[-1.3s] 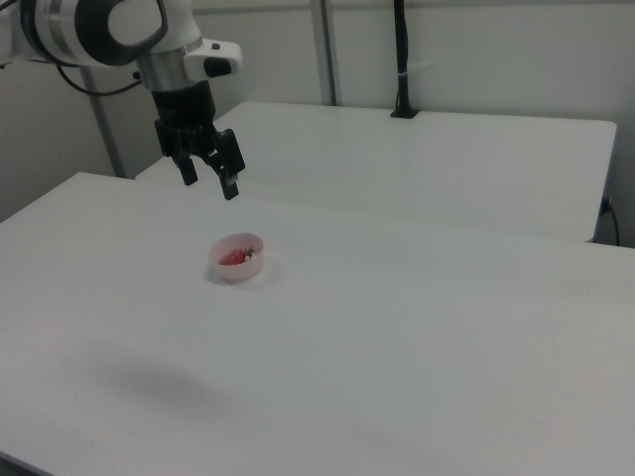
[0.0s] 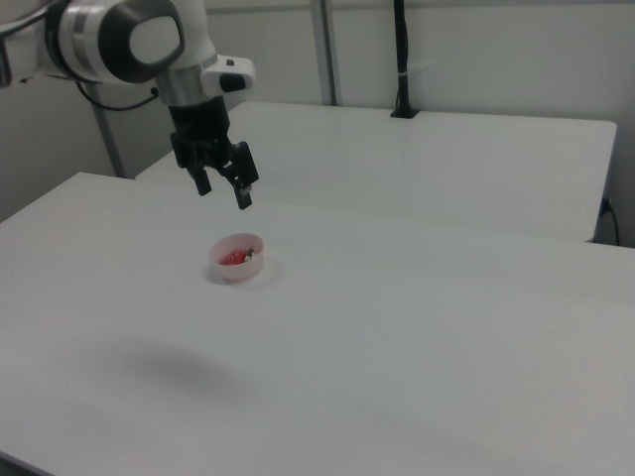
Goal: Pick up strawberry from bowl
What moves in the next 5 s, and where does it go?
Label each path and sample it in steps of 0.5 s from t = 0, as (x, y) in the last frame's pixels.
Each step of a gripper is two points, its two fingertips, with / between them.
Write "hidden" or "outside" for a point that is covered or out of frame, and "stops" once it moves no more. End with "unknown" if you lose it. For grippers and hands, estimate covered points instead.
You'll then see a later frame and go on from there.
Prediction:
red strawberry: (235, 258) (235, 258) (235, 258) (235, 258) (236, 258) (237, 259) (238, 260) (239, 260) (242, 261) (269, 267) (295, 272)
gripper: (245, 206)/(208, 193) (248, 224)/(224, 207) (248, 239)/(233, 217) (240, 254)/(228, 235) (238, 263)/(227, 245) (241, 266)/(231, 253) (241, 262)/(235, 255) (245, 271)/(229, 254) (242, 270)/(234, 263) (247, 242)/(240, 234) (266, 249)/(252, 247)

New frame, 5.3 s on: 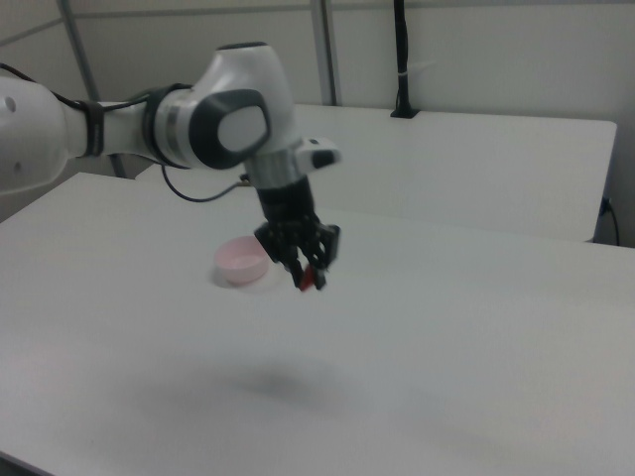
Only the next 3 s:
red strawberry: (310, 275) (332, 329) (354, 383) (352, 388) (350, 391) stops
gripper: (320, 285)/(301, 283) (366, 355)/(344, 351) (366, 393)/(344, 386) (384, 391)/(336, 377) (368, 330)/(320, 313) (297, 237)/(257, 218) (249, 193)/(209, 177)

